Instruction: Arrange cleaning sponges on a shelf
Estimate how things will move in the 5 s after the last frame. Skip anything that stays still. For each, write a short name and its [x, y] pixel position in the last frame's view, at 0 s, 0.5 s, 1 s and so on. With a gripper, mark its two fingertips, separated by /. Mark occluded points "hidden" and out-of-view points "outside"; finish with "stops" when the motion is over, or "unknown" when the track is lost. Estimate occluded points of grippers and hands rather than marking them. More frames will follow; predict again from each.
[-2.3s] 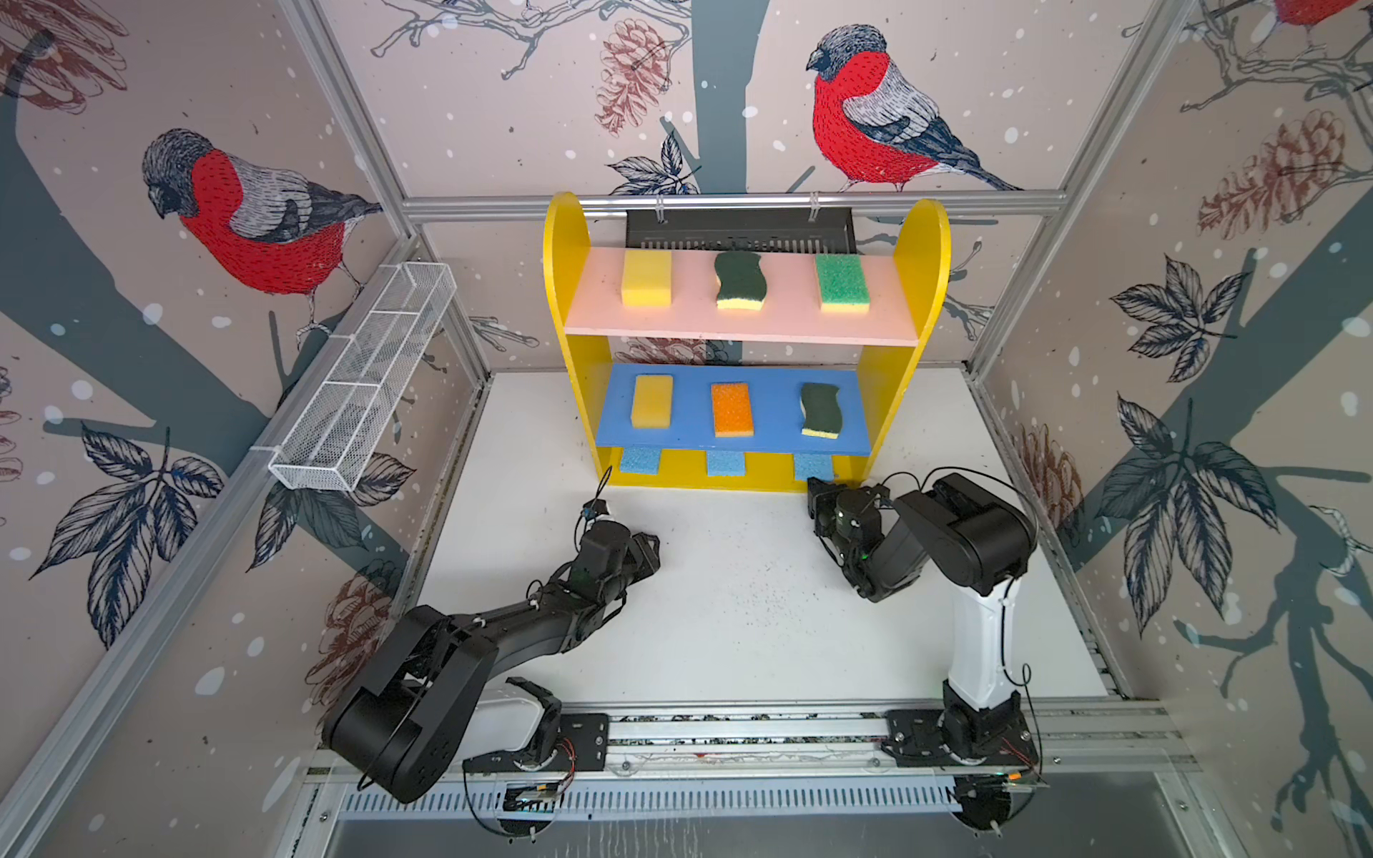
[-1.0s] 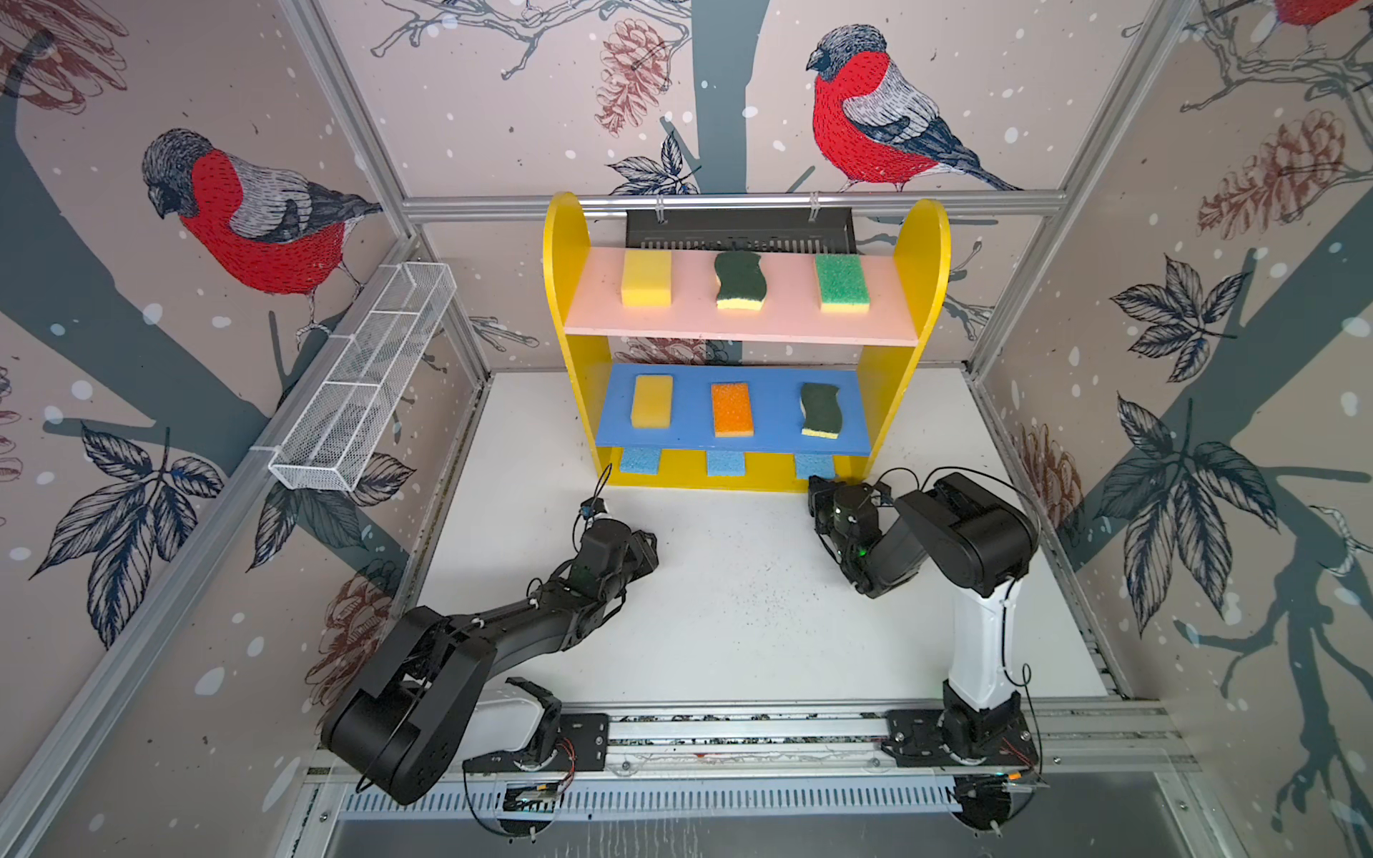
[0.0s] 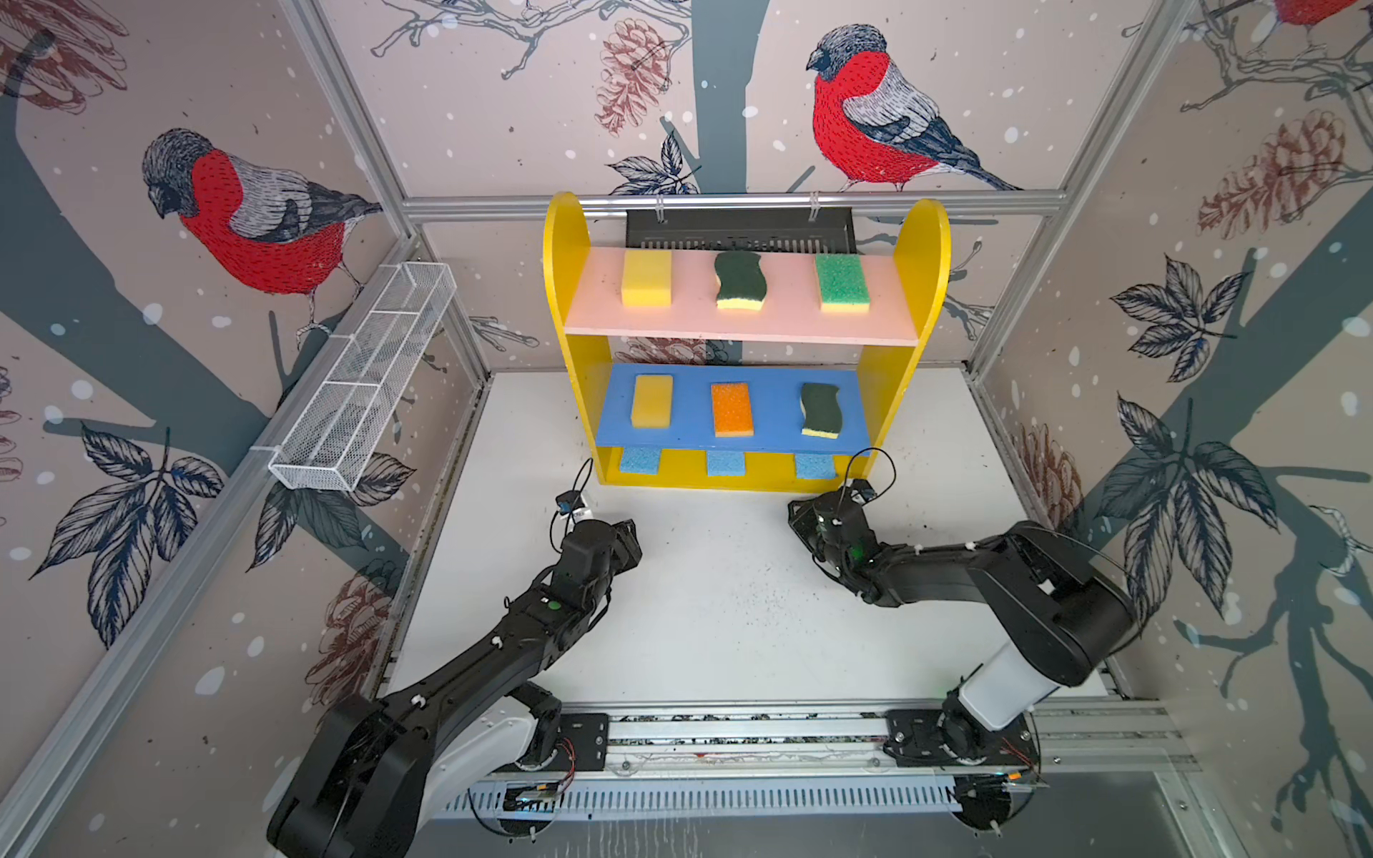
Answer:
robot's left gripper: [606, 533]/[632, 522] [557, 513]/[594, 498] [498, 506]/[551, 477] [497, 502]/[549, 480] [503, 488]/[556, 470] [511, 492]/[564, 477] stops
robot's right gripper: [789, 503]/[797, 513] [804, 481]/[848, 501] [903, 453]/[952, 478] [968, 477]/[1016, 511] [955, 472]/[1003, 501] [911, 476]/[964, 492] stops

